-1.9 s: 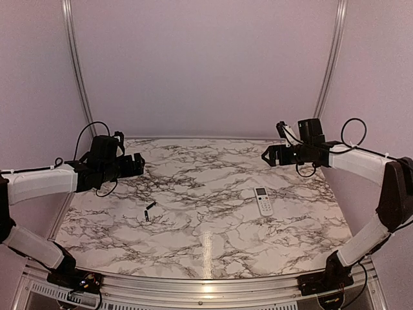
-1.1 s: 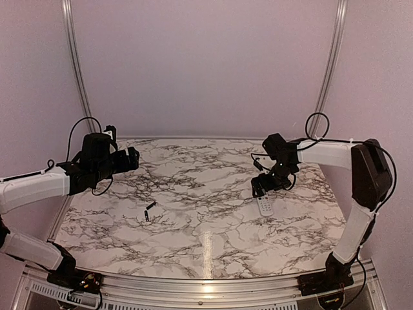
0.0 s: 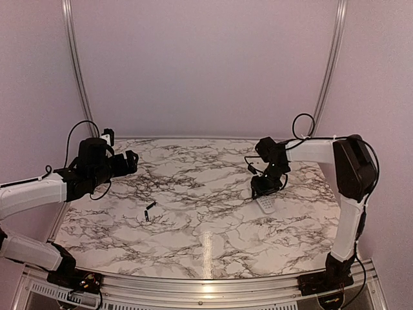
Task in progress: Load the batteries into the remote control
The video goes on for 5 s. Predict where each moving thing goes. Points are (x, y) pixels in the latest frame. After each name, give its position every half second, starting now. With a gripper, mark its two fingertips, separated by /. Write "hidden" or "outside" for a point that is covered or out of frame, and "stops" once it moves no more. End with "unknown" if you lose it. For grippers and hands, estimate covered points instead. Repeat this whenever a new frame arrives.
white remote control: (263, 200) (235, 148) (203, 132) (190, 130) (187, 132) (186, 135) (188, 138) (190, 141) (191, 143) (203, 165) (212, 193)
white battery cover: hidden hidden (197, 146) (191, 145) (188, 147) (186, 149) (187, 151) (189, 153) (190, 155) (202, 177) (211, 205)
robot's left gripper: (115, 161)/(138, 157) (135, 154)/(152, 155) (170, 152)/(180, 161) (188, 148)/(196, 158) (194, 150)/(198, 154) (187, 152)/(195, 156) (184, 151)/(194, 155) (186, 156)/(197, 161) (187, 158)/(198, 163) (172, 155)/(193, 167) (170, 192)/(183, 217)
robot's right gripper: (253, 198)/(263, 195) (231, 145)/(238, 146) (198, 126)/(199, 126) (188, 125)/(186, 124) (185, 127)/(183, 125) (183, 124)/(191, 123) (186, 122)/(199, 122) (187, 131)/(196, 132) (187, 135)/(191, 135) (200, 157)/(202, 158) (208, 183)/(209, 183)

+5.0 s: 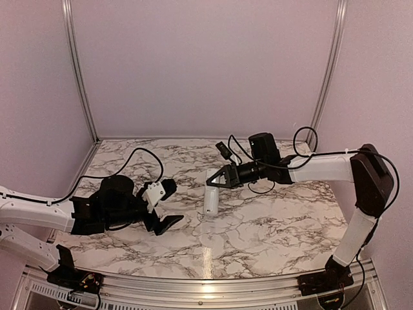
white remote control: (212, 192) (208, 210) (207, 219) (207, 224) (208, 225) (208, 226) stops
white battery cover: (211, 204) (208, 221) (207, 231) (207, 235) (208, 237) hidden hidden hidden hidden hidden (208, 241)
robot's left gripper: (170, 192)/(183, 217) (190, 212)/(195, 233) (201, 219)/(204, 236) (204, 223)/(206, 239) (205, 226)/(206, 242) (205, 226)/(206, 240) (204, 227)/(205, 243) (206, 229)/(207, 245) (208, 230)/(208, 247) (207, 230)/(208, 246) (205, 229)/(206, 243)
robot's right gripper: (208, 183)/(209, 183) (204, 199)/(206, 199) (201, 210)/(203, 210) (202, 212)/(203, 213) (203, 214)/(204, 215) (203, 216)/(204, 216) (202, 219)/(204, 220) stops

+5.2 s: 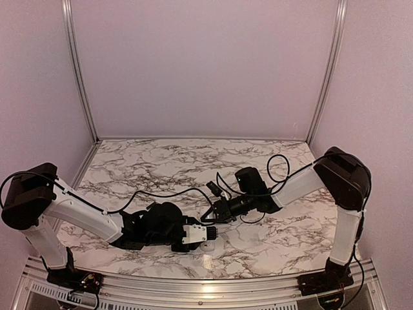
white remote control: (208, 229) (208, 229) (208, 229) (208, 228) (209, 227) (212, 225) (214, 224) (226, 214) (229, 208) stops
white battery cover: (208, 241) (208, 241) hidden hidden hidden hidden (199, 240) stops
robot's left gripper: (202, 225)/(203, 240) (206, 225)/(206, 243) (207, 229)/(207, 247) (208, 229)/(208, 245) (205, 226)/(206, 242) (201, 225)/(202, 241) (193, 219)/(196, 236) (176, 191)/(189, 208) (152, 188)/(166, 194) (141, 198)/(153, 200) (141, 203)/(150, 205)
robot's right gripper: (202, 220)/(204, 221) (202, 221)/(204, 221) (202, 221)/(204, 222) (203, 220)/(204, 221) (202, 218)/(204, 219) (203, 217)/(205, 218) (209, 214)/(211, 215) (222, 204)/(224, 205) (228, 197)/(229, 198) stops

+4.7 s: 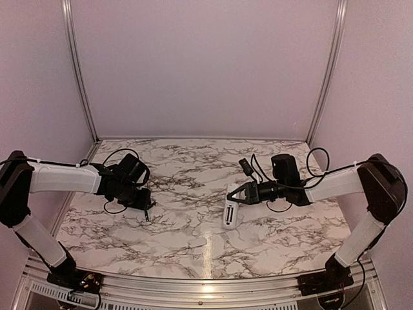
white remote control: (231, 206) (230, 207) (230, 207) (229, 209) (228, 208) (226, 201) (220, 202) (218, 203) (219, 201) (219, 201) (217, 207)
small black battery: (151, 205) (152, 206) (152, 206) (161, 205) (176, 202) (187, 203) (187, 210) (188, 218) (198, 212) (206, 207) (206, 213)
robot's left gripper: (140, 202)/(150, 204) (145, 200)/(153, 203) (148, 205)/(154, 207) (157, 204)/(159, 205) (176, 201)/(178, 202) (186, 203)/(187, 205) (187, 214)/(188, 216) (185, 216)/(185, 219) (192, 216)/(192, 219) (205, 207)/(206, 209) (206, 216)/(208, 217)
robot's right gripper: (228, 197)/(230, 197) (228, 198)/(229, 199) (227, 198)/(229, 198) (227, 198)/(228, 199) (226, 197)/(227, 198) (224, 191)/(225, 192) (218, 192)/(218, 192) (216, 191)/(217, 192) (217, 193)/(217, 193) (217, 190)/(218, 190) (215, 199)/(217, 201)

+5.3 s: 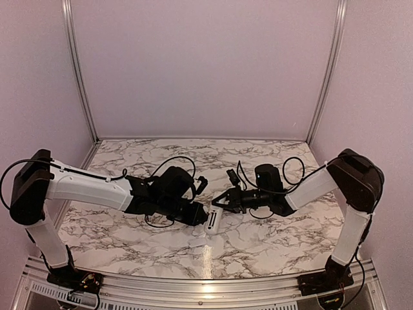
white remote control: (215, 212) (214, 212) (213, 212) (213, 211) (214, 211) (214, 213) (215, 217) (216, 221) (217, 222) stops
robot's left gripper: (204, 218)/(206, 218) (204, 219)/(206, 220) (206, 220)/(208, 220) (205, 217)/(208, 218) (205, 215)/(213, 216) (202, 205)/(214, 207) (192, 191)/(201, 204) (207, 228)/(206, 242) (211, 229)/(210, 239) (214, 233)/(213, 241) (217, 233)/(215, 241)
robot's right gripper: (213, 202)/(214, 204) (212, 203)/(213, 205) (212, 201)/(214, 204) (211, 202)/(213, 204) (212, 200)/(214, 202) (213, 202)/(214, 205) (214, 205)/(214, 208) (214, 209)/(215, 212) (214, 212)/(215, 214) (214, 215)/(215, 217) (214, 216)/(215, 218)

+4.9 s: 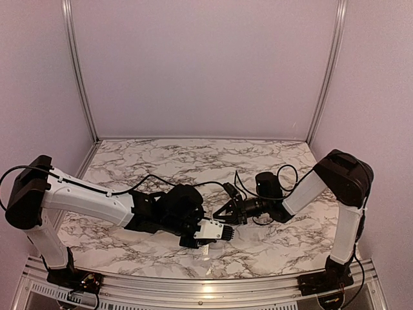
white remote control: (218, 225) (218, 225) (218, 225) (218, 225) (218, 225) (218, 225) (218, 217) (219, 210) (218, 197) stops
small black battery: hidden hidden hidden hidden hidden hidden hidden (215, 213) (213, 205) stops
robot's left gripper: (216, 233)/(215, 241) (215, 234)/(213, 243) (215, 238)/(213, 244) (216, 238)/(215, 241) (216, 237)/(216, 239) (215, 237)/(215, 239) (213, 230)/(213, 235) (199, 186)/(211, 212) (193, 180)/(211, 193) (204, 197)/(213, 203) (209, 198)/(214, 200)
robot's right gripper: (214, 216)/(215, 218) (214, 217)/(215, 219) (214, 217)/(215, 219) (214, 217)/(215, 219) (214, 217)/(215, 219) (214, 216)/(215, 218) (214, 216)/(215, 218) (216, 207)/(217, 209) (216, 185)/(217, 186) stops

